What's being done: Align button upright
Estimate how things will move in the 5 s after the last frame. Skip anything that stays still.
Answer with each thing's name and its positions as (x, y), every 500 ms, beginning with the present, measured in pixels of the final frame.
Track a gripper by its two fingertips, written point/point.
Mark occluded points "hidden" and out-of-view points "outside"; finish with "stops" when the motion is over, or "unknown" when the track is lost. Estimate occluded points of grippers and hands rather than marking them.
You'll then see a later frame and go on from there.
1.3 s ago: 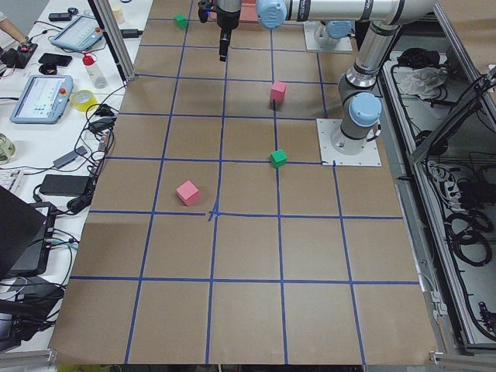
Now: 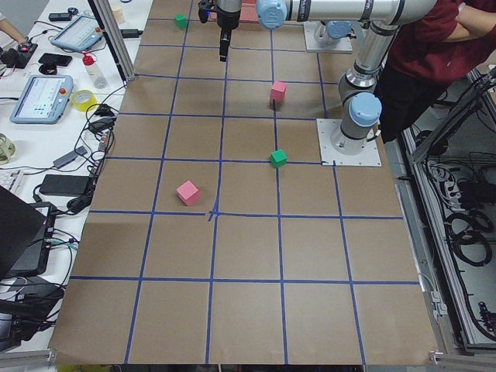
robot's right gripper: outside outside outside outside outside (238, 4)/outside (240, 9)/(244, 0) (242, 11)/(245, 2) (243, 13)/(246, 5) (242, 4)/(243, 0) outside

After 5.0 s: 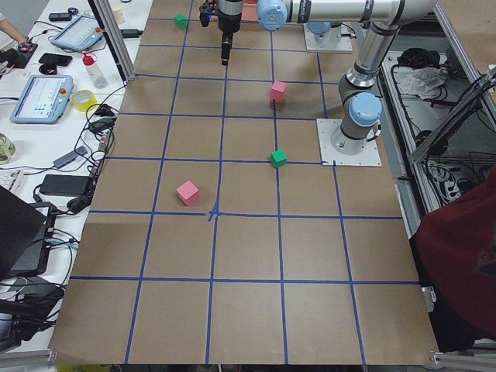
yellow-capped black push button: hidden hidden hidden (204, 50) (204, 64) (210, 72) (212, 77) stops
robot's right gripper: outside outside (214, 18)/(215, 14) (206, 53)/(206, 49) (206, 70)/(205, 68) (212, 77)/(212, 75) (215, 79)/(215, 78) (213, 76)/(212, 73) (207, 56)/(206, 49) (215, 22)/(215, 12) (220, 5)/outside

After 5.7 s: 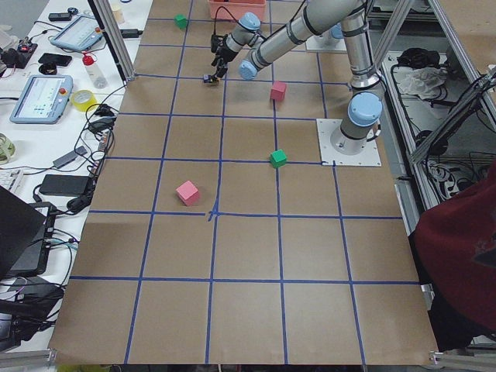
yellow-capped black push button: (212, 78) (212, 78) (211, 77) (209, 73) (208, 71) hidden hidden hidden hidden hidden (223, 73)
robot's left gripper: (214, 80)/(213, 67) (214, 83)/(213, 71) (216, 84)/(216, 73) (216, 82)/(216, 75) (210, 72)/(210, 66) (218, 65)/(214, 58) (229, 62)/(222, 57) (228, 62)/(221, 59) (228, 66)/(221, 63) (229, 68)/(220, 64) (224, 63)/(208, 54)

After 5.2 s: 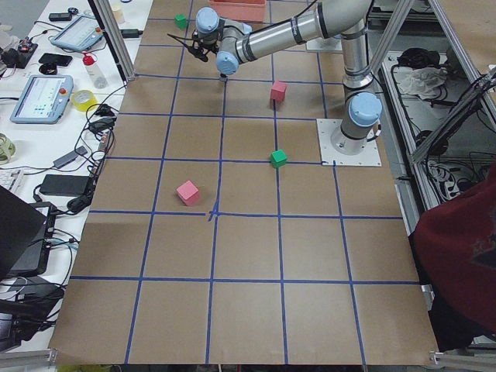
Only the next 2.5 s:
robot's left gripper: (218, 57)/(202, 46) (221, 26)/(203, 13) (229, 32)/(219, 14) (220, 50)/(219, 33) (225, 56)/(226, 41) (230, 56)/(230, 40)

